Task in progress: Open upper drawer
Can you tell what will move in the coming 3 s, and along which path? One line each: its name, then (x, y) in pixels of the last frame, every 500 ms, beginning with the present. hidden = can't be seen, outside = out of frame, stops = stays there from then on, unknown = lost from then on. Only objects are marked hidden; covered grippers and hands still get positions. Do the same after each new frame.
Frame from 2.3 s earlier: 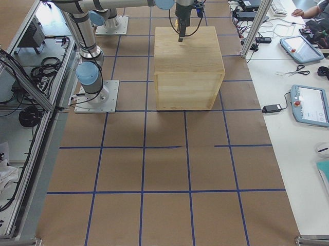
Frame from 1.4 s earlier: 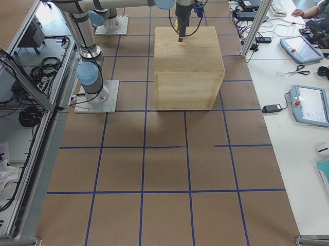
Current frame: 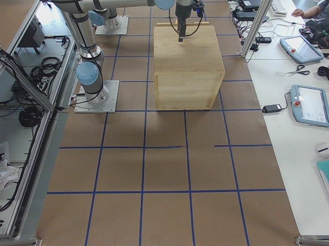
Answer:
wooden upper drawer: (186, 46) (185, 43) (185, 41) (185, 39) (185, 37) stops

